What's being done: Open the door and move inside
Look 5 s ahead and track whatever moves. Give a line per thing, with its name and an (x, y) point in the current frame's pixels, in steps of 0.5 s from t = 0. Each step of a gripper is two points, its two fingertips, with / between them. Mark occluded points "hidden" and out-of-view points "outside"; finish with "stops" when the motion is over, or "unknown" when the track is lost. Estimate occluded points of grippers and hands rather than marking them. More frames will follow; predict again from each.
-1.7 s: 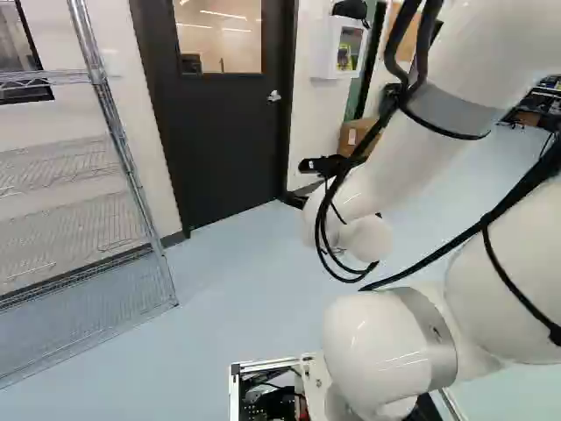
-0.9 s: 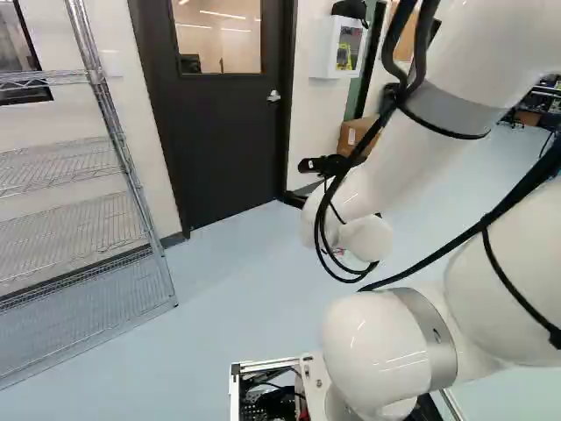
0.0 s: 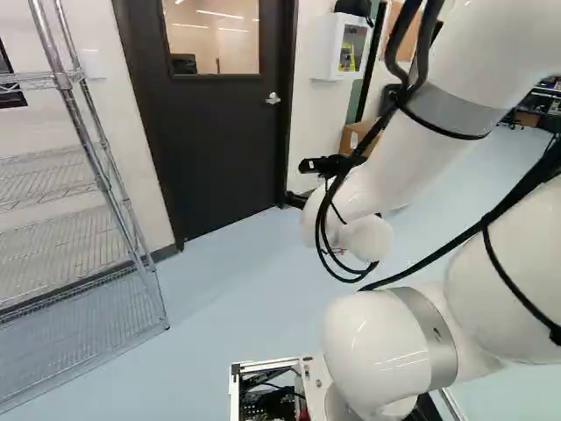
black door with window: (212, 111) (205, 116) (197, 121) (188, 126) (178, 133) (182, 137) (190, 140) (194, 145) stops
robot's right gripper: (290, 191)/(328, 189) (290, 191)/(328, 189) (290, 191)/(328, 189) (290, 191)/(328, 189) (290, 191)/(328, 189) (290, 191)/(328, 189) (290, 191)/(328, 189) (290, 191)/(328, 189) (290, 188)/(328, 187) (287, 173)/(324, 171) (283, 157)/(319, 156)

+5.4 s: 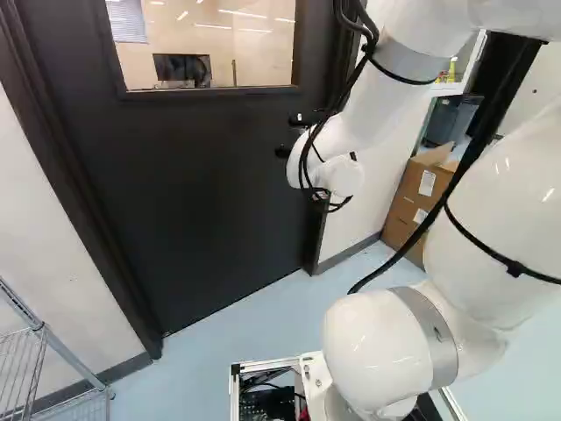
robot's right gripper: (281, 146)/(317, 145) (279, 133)/(313, 132) (274, 120)/(307, 119) (270, 119)/(303, 118) (272, 130)/(305, 129) (272, 140)/(304, 139) (273, 144)/(305, 143) (282, 139)/(316, 138) (284, 129)/(319, 129) (284, 117)/(319, 117) (282, 110)/(316, 111)

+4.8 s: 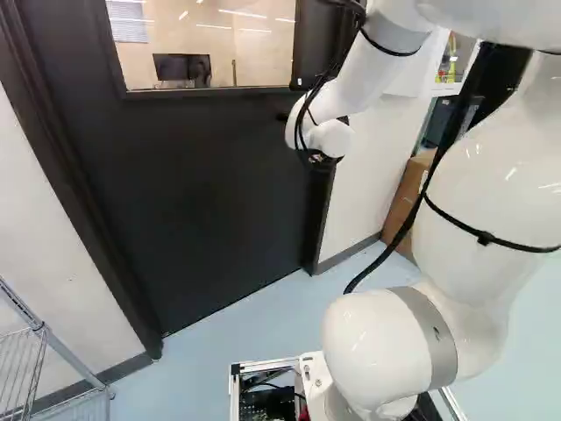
black door with window: (194, 146) (194, 146) (194, 146) (194, 146) (193, 146) (192, 145) (191, 145) (188, 144) (184, 143) (179, 142) (174, 141)
robot's right gripper: (283, 111)/(317, 112) (282, 114)/(315, 115) (280, 123)/(312, 123) (279, 132)/(311, 132) (279, 141)/(310, 141) (279, 148)/(309, 148) (279, 150)/(309, 151) (278, 155)/(306, 160) (271, 152)/(298, 157) (262, 150)/(289, 154) (247, 149)/(273, 149)

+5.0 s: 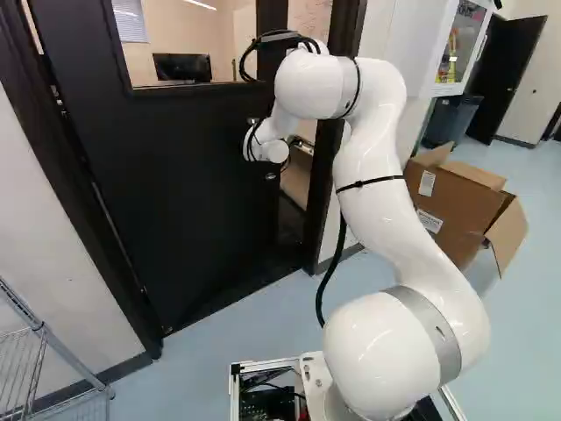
black door with window: (174, 141) (167, 140) (162, 140) (160, 139) (160, 139) (160, 139) (160, 139) (160, 139) (160, 139) (160, 139) (165, 138)
robot's right gripper: (247, 149)/(273, 149) (229, 153)/(254, 147) (223, 153)/(248, 146) (225, 157)/(250, 149) (228, 161)/(254, 153) (235, 164)/(262, 157) (244, 168)/(272, 161) (255, 170)/(285, 165) (270, 171)/(301, 169) (284, 173)/(316, 173) (291, 175)/(324, 175)

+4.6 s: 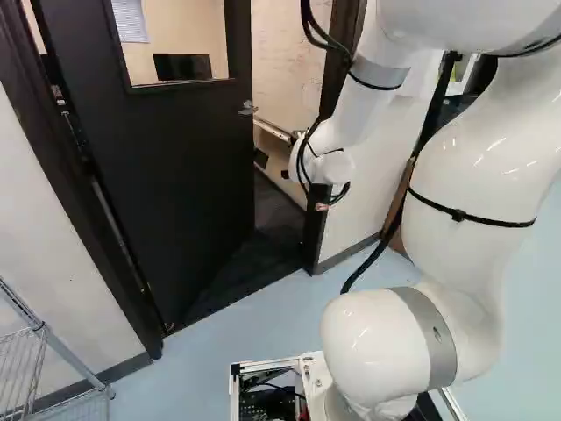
black door with window: (160, 139) (166, 138) (173, 137) (182, 137) (200, 137) (219, 138) (223, 140) (227, 145) (232, 150) stops

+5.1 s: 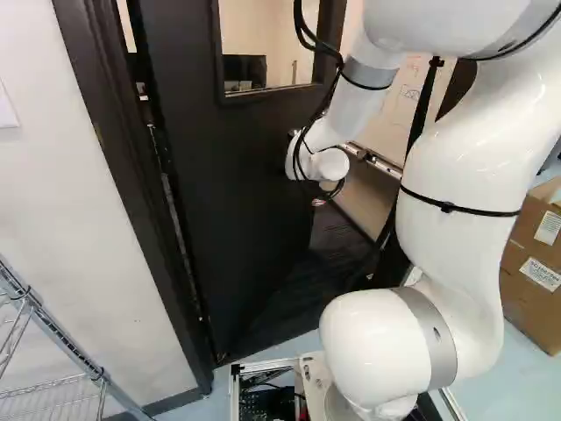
black door with window: (235, 153) (230, 152) (225, 151) (219, 151) (212, 150) (205, 150) (198, 150) (190, 150) (182, 151) (175, 153) (171, 153)
robot's right gripper: (285, 171)/(316, 171) (276, 168)/(307, 167) (267, 164)/(297, 164) (257, 162)/(286, 161) (246, 159)/(275, 158) (236, 158)/(264, 156) (225, 157)/(253, 155) (215, 157)/(243, 155) (204, 158)/(233, 154) (194, 159)/(222, 154) (190, 159)/(219, 154)

